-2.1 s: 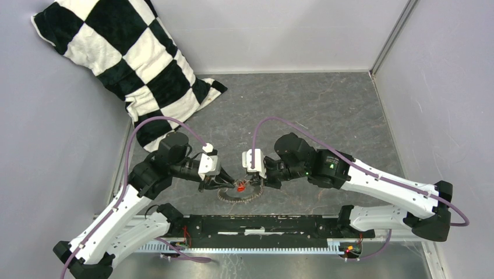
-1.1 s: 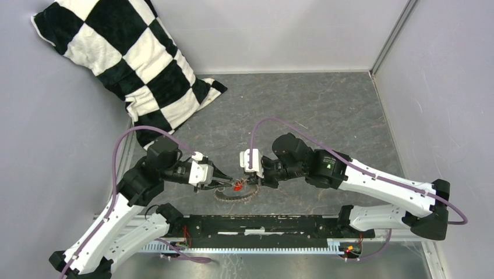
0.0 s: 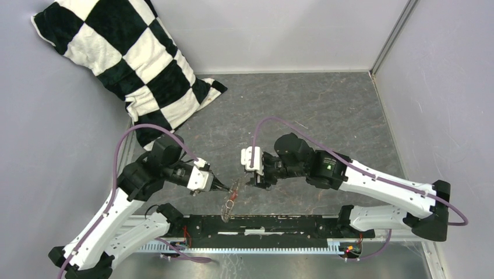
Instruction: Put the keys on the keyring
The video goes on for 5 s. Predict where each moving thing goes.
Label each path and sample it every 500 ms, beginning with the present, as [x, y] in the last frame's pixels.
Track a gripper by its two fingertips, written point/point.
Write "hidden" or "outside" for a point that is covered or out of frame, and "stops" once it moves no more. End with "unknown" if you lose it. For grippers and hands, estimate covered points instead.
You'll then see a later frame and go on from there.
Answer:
large metal keyring with red tag: [230, 201] [232, 192] [238, 185] [241, 194] [243, 207] [245, 207] [245, 207] [245, 207] [246, 203] [247, 199] [247, 195]
robot's left gripper: [229, 190]/[229, 190] [228, 187]/[228, 187] [233, 178]/[233, 178] [234, 170]/[234, 170] [237, 168]/[237, 169] [235, 178]/[234, 187] [233, 178]/[232, 187] [232, 178]/[231, 187] [232, 178]/[231, 187] [237, 181]/[235, 190] [238, 182]/[237, 190]
robot's right gripper: [247, 183]/[247, 167] [249, 176]/[251, 157] [246, 178]/[247, 162] [247, 176]/[248, 161] [248, 182]/[251, 169] [270, 210]/[273, 201] [265, 219]/[267, 211] [263, 217]/[264, 213] [260, 212]/[260, 212] [242, 190]/[242, 190] [238, 184]/[238, 184]

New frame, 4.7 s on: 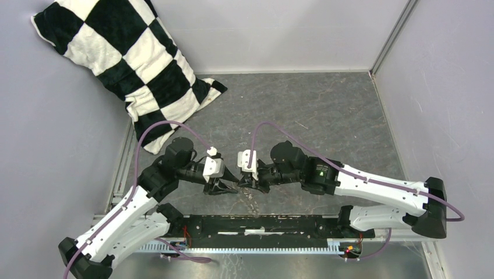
large metal keyring with red tag: [248, 197] [246, 193] [236, 196] [239, 196] [239, 198] [238, 201] [234, 203] [234, 202] [239, 189] [233, 185] [231, 185]
robot's left gripper: [239, 183]/[238, 191] [235, 180]/[235, 188] [235, 184]/[235, 185] [235, 185]/[235, 185] [234, 191]/[234, 191] [235, 189]/[235, 189] [234, 193]/[234, 193] [234, 192]/[234, 192] [233, 182]/[233, 182] [231, 176]/[231, 176] [233, 171]/[233, 171]
robot's right gripper: [238, 185]/[238, 185] [238, 183]/[238, 183] [234, 183]/[234, 183] [234, 183]/[234, 183] [246, 185]/[248, 173] [243, 190]/[244, 176] [241, 181]/[243, 169] [251, 174]/[252, 166] [245, 183]/[246, 170] [248, 176]/[250, 165] [243, 174]/[244, 163]

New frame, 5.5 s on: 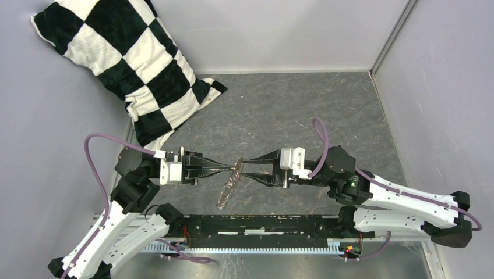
large metal keyring with red tag: [231, 183] [239, 174] [239, 176] [238, 182] stops
robot's left gripper: [233, 167]/[233, 167] [234, 166]/[234, 166] [234, 167]/[234, 167] [235, 171]/[235, 177] [234, 175]/[234, 177] [233, 171]/[233, 173] stops
robot's right gripper: [240, 172]/[241, 162] [236, 168]/[236, 166] [235, 168]/[235, 168] [232, 172]/[232, 172] [233, 175]/[233, 175] [232, 172]/[232, 172] [234, 172]/[234, 172] [233, 172]/[233, 172] [231, 171]/[231, 171] [231, 171]/[231, 171] [234, 172]/[235, 160]

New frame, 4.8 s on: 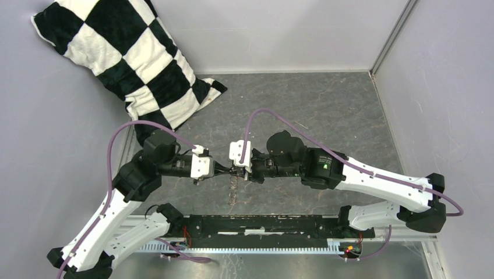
robot's right gripper: [231, 172]/[231, 169] [261, 169]/[263, 159] [245, 172]/[246, 165] [239, 173]/[240, 166] [238, 172]/[238, 167] [236, 171]/[236, 171] [237, 171]/[237, 171] [238, 170]/[238, 170] [237, 171]/[237, 171] [236, 171]/[236, 171] [235, 172]/[236, 163]

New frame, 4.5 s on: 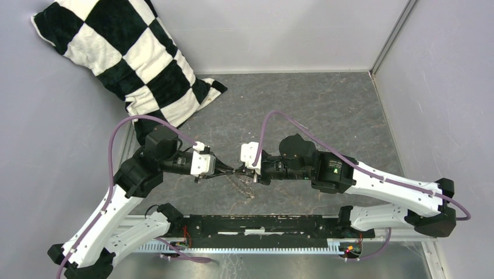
large metal keyring with red tag: [241, 183] [238, 186] [237, 193] [236, 194] [234, 196] stops
robot's left gripper: [234, 171]/[234, 172] [233, 175]/[233, 175] [235, 175]/[235, 175] [232, 178]/[232, 178] [231, 192]/[231, 192] [230, 195]/[230, 195] [230, 193]/[230, 193] stops
robot's right gripper: [235, 171]/[235, 171] [236, 169]/[238, 159] [263, 154]/[268, 146] [263, 159]/[275, 142] [277, 175]/[286, 163] [264, 167]/[269, 158] [259, 172]/[261, 164] [259, 171]/[262, 165] [260, 171]/[262, 165] [258, 177]/[260, 172] [256, 173]/[257, 172]

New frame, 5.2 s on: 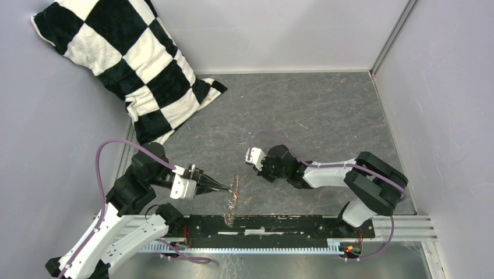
large metal keyring with red tag: [232, 200] [235, 200] [236, 199] [235, 198] [235, 197] [235, 199] [235, 200] [237, 199] [241, 198] [244, 197] [247, 193]
small silver key: hidden [252, 163] [252, 163] [252, 163] [252, 163] [251, 163] [253, 164] [257, 164] [256, 164] [256, 169] [264, 167]
robot's left gripper: [230, 190]/[230, 190] [232, 190]/[232, 190] [234, 190]/[234, 190] [232, 191]/[232, 191] [232, 192]/[232, 192] [232, 191]/[232, 191] [232, 190]/[232, 190] [233, 190]/[233, 190] [240, 190]/[240, 190] [243, 185]/[243, 185] [247, 179]/[247, 179]
robot's right gripper: [257, 172]/[257, 172] [259, 170]/[259, 170] [264, 169]/[267, 160] [255, 158]/[256, 151] [255, 162]/[255, 158] [254, 163]/[254, 160] [253, 162]/[253, 162] [259, 163]/[259, 163] [258, 163]/[258, 163] [256, 171]/[256, 171] [266, 166]/[266, 166]

